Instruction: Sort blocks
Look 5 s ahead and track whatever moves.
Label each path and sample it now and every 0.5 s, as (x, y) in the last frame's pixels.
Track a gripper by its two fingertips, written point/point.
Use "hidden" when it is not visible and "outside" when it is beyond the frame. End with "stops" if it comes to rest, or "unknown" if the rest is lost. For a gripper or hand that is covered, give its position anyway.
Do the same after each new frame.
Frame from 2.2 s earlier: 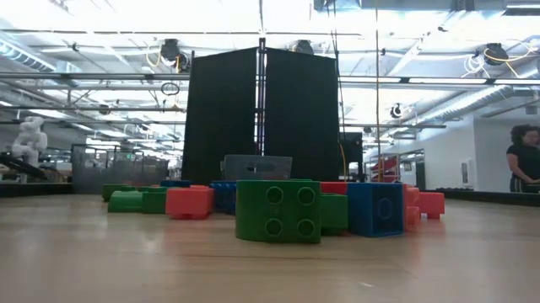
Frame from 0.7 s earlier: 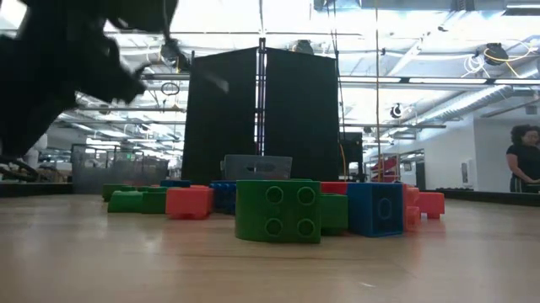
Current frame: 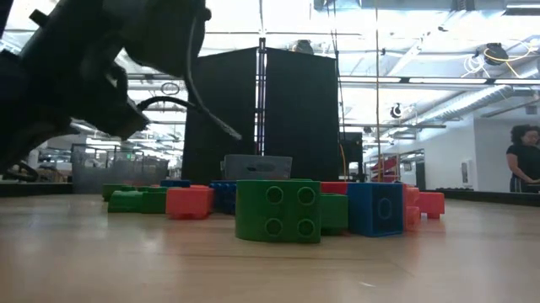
long blue block: (235, 198) (235, 198) (235, 198) (235, 198) (243, 198) (248, 198) stops
red block: (189, 203) (189, 203) (189, 203) (189, 203) (198, 205) (203, 206) stops
square blue block: (375, 209) (375, 209) (375, 209) (375, 209) (378, 209) (380, 210) (380, 210) (382, 210) (385, 210) (385, 210) (392, 211)
square red block: (400, 206) (400, 206) (400, 206) (400, 206) (400, 206) (400, 206) (400, 206) (400, 206) (400, 206) (400, 206) (425, 205)
curved green block: (129, 201) (129, 201) (129, 201) (129, 201) (150, 202) (165, 202) stops
small blue block: (175, 190) (175, 190) (175, 190) (175, 190) (196, 190) (209, 190) stops
robot's left gripper: outside outside outside (11, 197)/(11, 197) (190, 160)/(190, 160) (151, 25)/(151, 25) outside outside outside outside outside
robot's right gripper: outside outside/(380, 1) outside/(387, 2) outside/(388, 2) outside/(394, 3) (365, 11)/(352, 26) (263, 53)/(270, 68) (223, 170)/(237, 173) (241, 171)/(254, 173) (261, 192)/(274, 189) (273, 191)/(276, 190)

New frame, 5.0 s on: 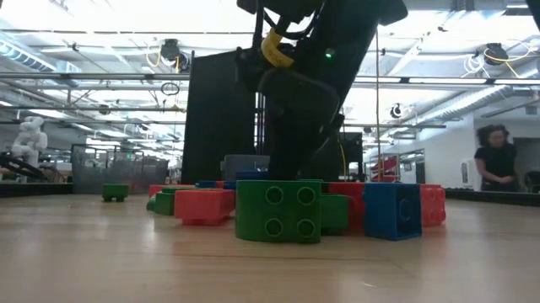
robot's right gripper: (273, 191)/(276, 190) outside outside outside outside outside outside outside outside outside (222, 80)/(233, 90)

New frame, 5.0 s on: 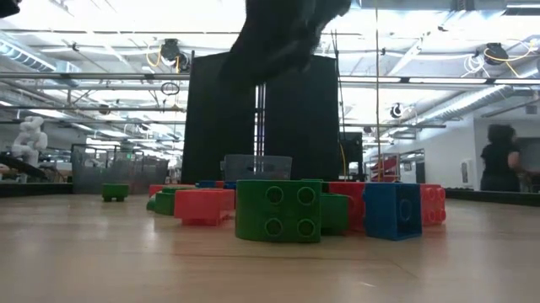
long blue block: (250, 196) (250, 196) (250, 196) (240, 195) (178, 66) (163, 8) hidden hidden hidden hidden hidden
robot's right gripper: (222, 80)/(233, 90) (227, 159)/(243, 158) (236, 186)/(251, 181) (245, 202)/(250, 199) (186, 81)/(192, 83) outside outside outside outside (240, 45)/(244, 44) (230, 44)/(235, 47)

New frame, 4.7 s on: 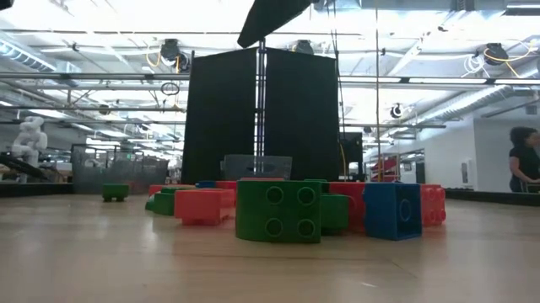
long red block: (262, 190) (262, 190) (262, 190) hidden hidden (224, 155) (159, 17) (160, 47) (152, 89) (139, 79) (186, 67)
small blue block: (209, 190) (209, 190) (209, 190) (208, 190) (207, 190) (194, 190) stops
robot's left gripper: outside outside outside outside outside outside outside outside outside outside (114, 26)/(119, 14)
robot's right gripper: (241, 47)/(245, 46) (225, 53)/(230, 58) (253, 150)/(260, 149) (240, 180)/(249, 177) (259, 211)/(267, 204) (223, 162)/(228, 160) (156, 26)/(162, 27) (154, 36)/(160, 40) (138, 93)/(145, 99) (131, 86)/(138, 92) (187, 76)/(194, 78)

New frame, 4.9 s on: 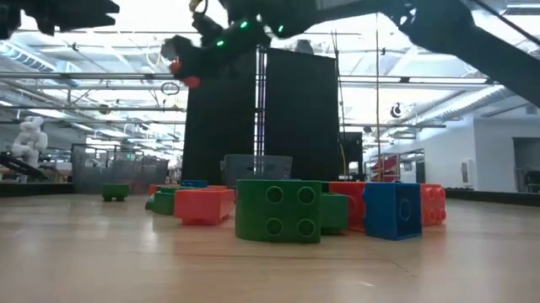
long red block: (184, 74) (192, 37) hidden hidden hidden hidden hidden (283, 1) (238, 6) (228, 5) (235, 2)
robot's left gripper: (114, 22)/(119, 11) (112, 25)/(117, 15) (118, 17)/(119, 2) outside outside (192, 19)/(181, 10) outside (231, 4)/outside (232, 2)/outside (232, 4)/outside (232, 8)/outside
robot's right gripper: (175, 76)/(183, 77) (186, 40)/(192, 43) outside outside outside outside outside outside outside/(231, 1) outside/(223, 3) outside

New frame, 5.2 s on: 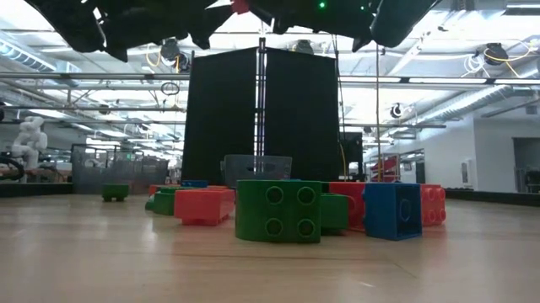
long red block: (238, 1) (239, 13) (237, 16) (235, 14) (233, 12) (231, 13) (232, 14) (235, 46) (187, 94) (148, 132) hidden
robot's left gripper: (232, 8)/outside (233, 9)/outside outside (232, 2)/outside outside outside outside (237, 34)/(236, 29) (177, 108)/(185, 109) (143, 131)/(153, 133) (149, 136)/(166, 143)
robot's right gripper: outside (230, 15)/(232, 19) (229, 16)/(232, 20) (230, 6)/(232, 11) (225, 10)/(227, 15) (222, 10)/(225, 15) (222, 10)/(225, 15) (226, 42)/(232, 51) (260, 73)/(266, 83) (261, 69)/(265, 80) (264, 71)/(267, 83)

